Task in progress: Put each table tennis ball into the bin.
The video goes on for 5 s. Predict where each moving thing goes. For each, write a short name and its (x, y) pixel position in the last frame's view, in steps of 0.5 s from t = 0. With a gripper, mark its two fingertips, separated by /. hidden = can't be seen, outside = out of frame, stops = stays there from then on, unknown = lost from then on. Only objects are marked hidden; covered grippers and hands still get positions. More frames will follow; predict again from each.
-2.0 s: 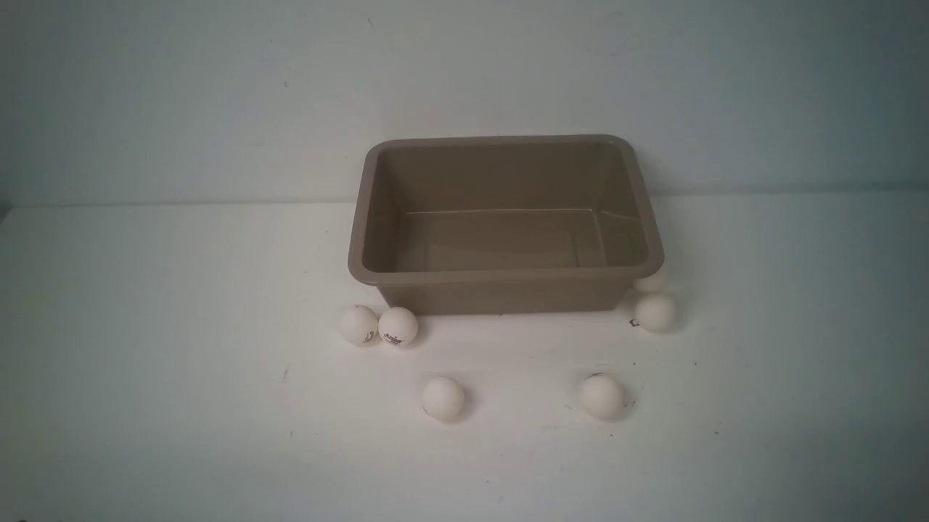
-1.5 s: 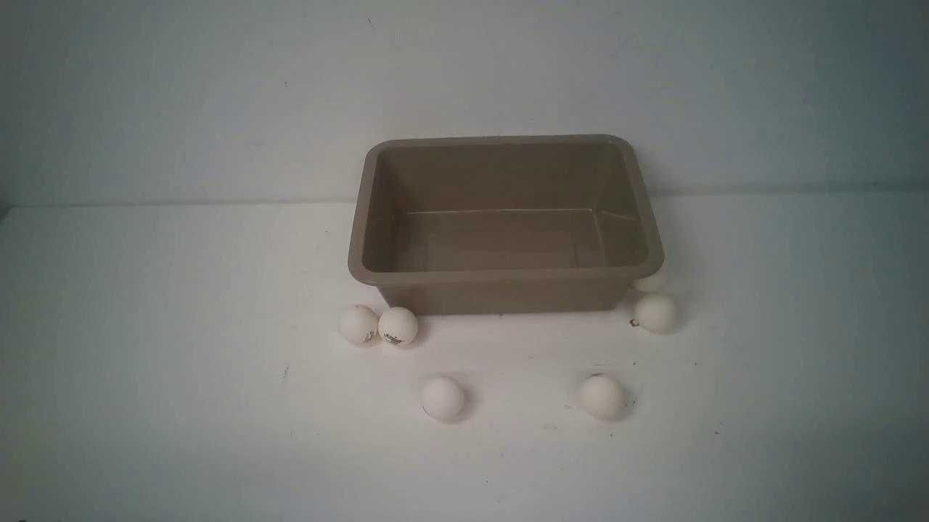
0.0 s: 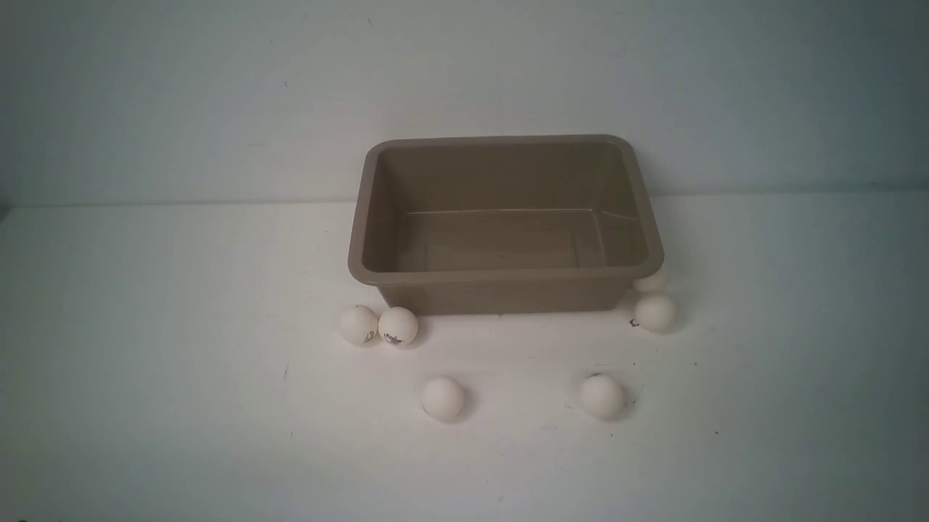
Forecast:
robot's left gripper: outside (36, 486)/(59, 482) outside (19, 460)/(36, 450) (33, 436)/(90, 443) (80, 456)/(145, 497) (97, 394)/(154, 438) (112, 340)/(171, 378) (101, 319)/(162, 355) stops
robot's right gripper: outside outside outside outside outside (922, 519)/outside (789, 457)/(827, 406) (735, 316)/(767, 286) (607, 358)/(632, 331) (598, 399)/(626, 369) (592, 401)/(621, 371)

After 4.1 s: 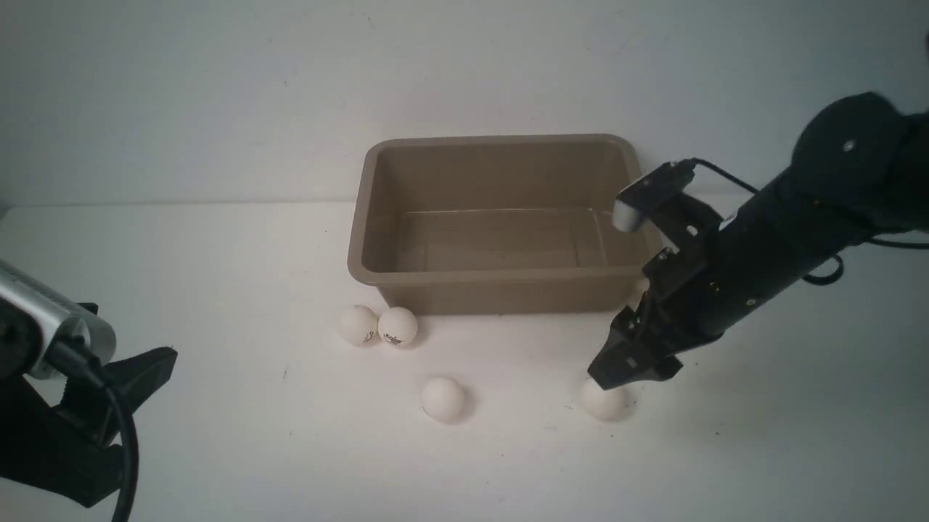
white table tennis ball: (602, 396) hidden hidden hidden hidden (565, 182) (527, 223) hidden (534, 280) (555, 284) (542, 282)
robot's left gripper: (100, 319)/(162, 355) (102, 322)/(164, 358) (102, 322)/(164, 359) (103, 323)/(164, 360) (103, 323)/(164, 360) (104, 324)/(165, 361) (114, 342)/(172, 380) stops
robot's right gripper: (601, 375)/(627, 346) (598, 404)/(626, 374) (589, 397)/(618, 368) (581, 422)/(608, 394) (613, 368)/(635, 339) (543, 186)/(569, 159) (534, 202)/(571, 171) (696, 96)/(743, 71) (747, 100)/(796, 70) (725, 302)/(765, 270) (655, 333)/(687, 302)

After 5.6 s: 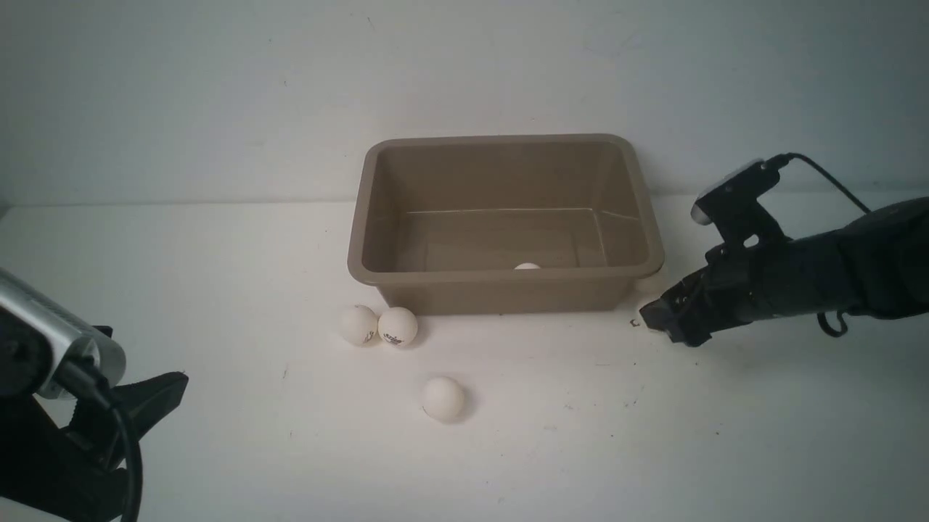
white table tennis ball: hidden hidden hidden (682, 224) (625, 192) (590, 216) (589, 251) (586, 225) (584, 213) stops
robot's left gripper: (114, 342)/(173, 380) (114, 342)/(173, 380) (114, 344)/(173, 382) (123, 361)/(180, 400) (123, 360)/(179, 400) (130, 357)/(186, 394) (130, 355)/(186, 392) (130, 355)/(186, 392) (132, 360)/(188, 398) (136, 367)/(191, 405) (136, 367)/(191, 405)
robot's right gripper: (648, 316)/(683, 290) (637, 319)/(672, 300) (648, 299)/(673, 287) (713, 229)/(742, 210) (613, 179)/(640, 161) (580, 198)/(605, 181) (645, 139)/(678, 117) (717, 219)/(737, 191) (667, 285)/(687, 253) (656, 285)/(678, 253) (641, 280)/(663, 248)

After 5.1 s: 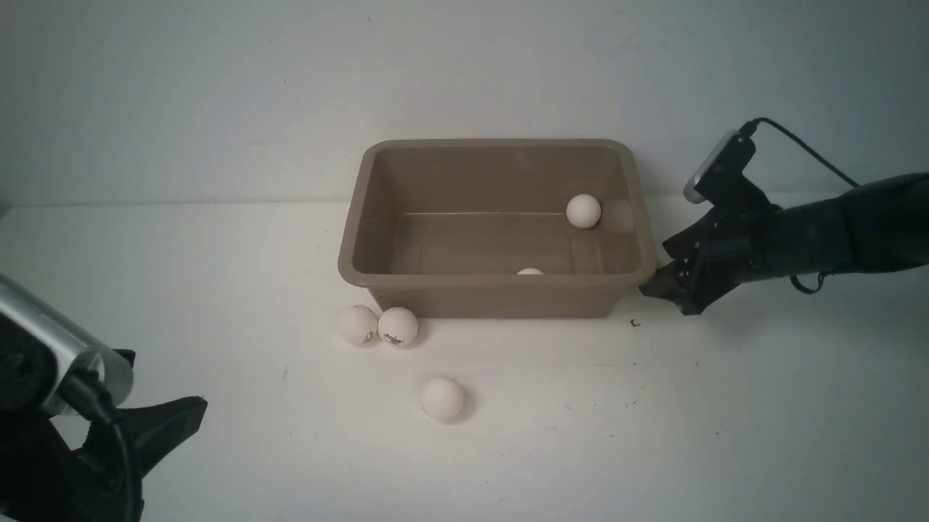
white table tennis ball: (646, 276) (660, 256) (683, 226) (703, 207) (710, 197) (705, 193) hidden hidden hidden hidden hidden
robot's left gripper: (136, 367)/(191, 405) (136, 367)/(191, 406) (136, 367)/(191, 406) (137, 368)/(192, 407) (137, 369)/(192, 408) (137, 370)/(192, 409) (137, 370)/(192, 409) (140, 375)/(194, 414) (140, 375)/(194, 414) (140, 376)/(194, 415) (187, 406)/(235, 434)
robot's right gripper: (640, 283)/(663, 251) (666, 254)/(672, 249) (713, 200)/(716, 198) (702, 165)/(731, 160) (691, 191)/(719, 188) (697, 195)/(726, 191) (656, 201)/(683, 195) (667, 212)/(677, 209) (698, 164)/(699, 164) (690, 187)/(705, 183) (686, 177)/(702, 174)

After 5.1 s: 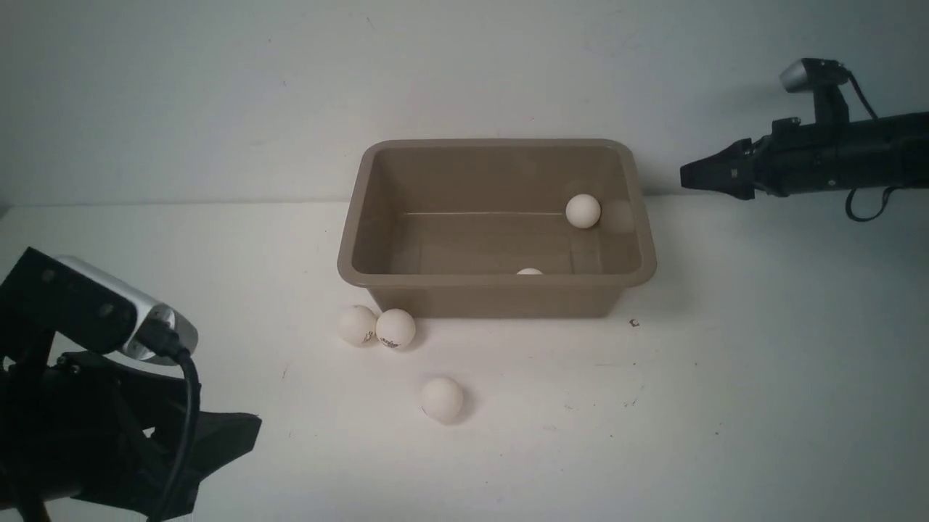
robot's left gripper: (200, 400)/(246, 428) (263, 379)/(302, 402) (345, 384)/(379, 399) (399, 371)/(437, 389) (425, 372)/(461, 386) (443, 343)/(480, 360) (491, 313)/(525, 334) (366, 415)/(390, 437) (405, 351)/(454, 371) (410, 379)/(457, 387) (430, 393)/(476, 411)
robot's right gripper: (682, 176)/(697, 173) (660, 147)/(676, 142) (680, 95)/(698, 90) (683, 109)/(702, 105) (686, 114)/(705, 110) stops

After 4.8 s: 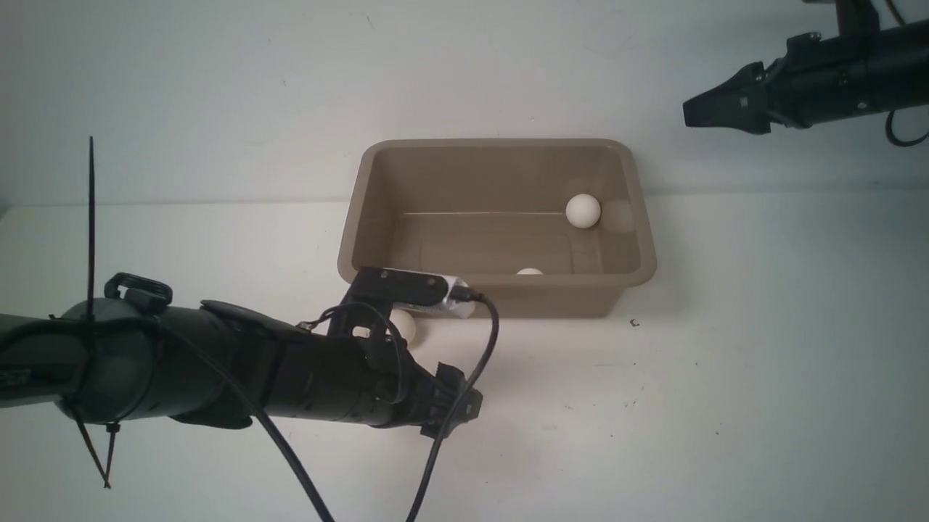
white table tennis ball: hidden hidden hidden (445, 392) (441, 394) (436, 401) (429, 411) (425, 398) (432, 335) (438, 273) (464, 284)
robot's left gripper: (429, 391)/(476, 403) (444, 341)/(491, 362) (363, 515)/outside (271, 404)/(320, 426) (389, 332)/(430, 360) (433, 366)/(478, 396) (419, 405)/(466, 432) (411, 407)/(440, 424) (432, 213)/(464, 233) (437, 189)/(477, 215) (355, 216)/(396, 243)

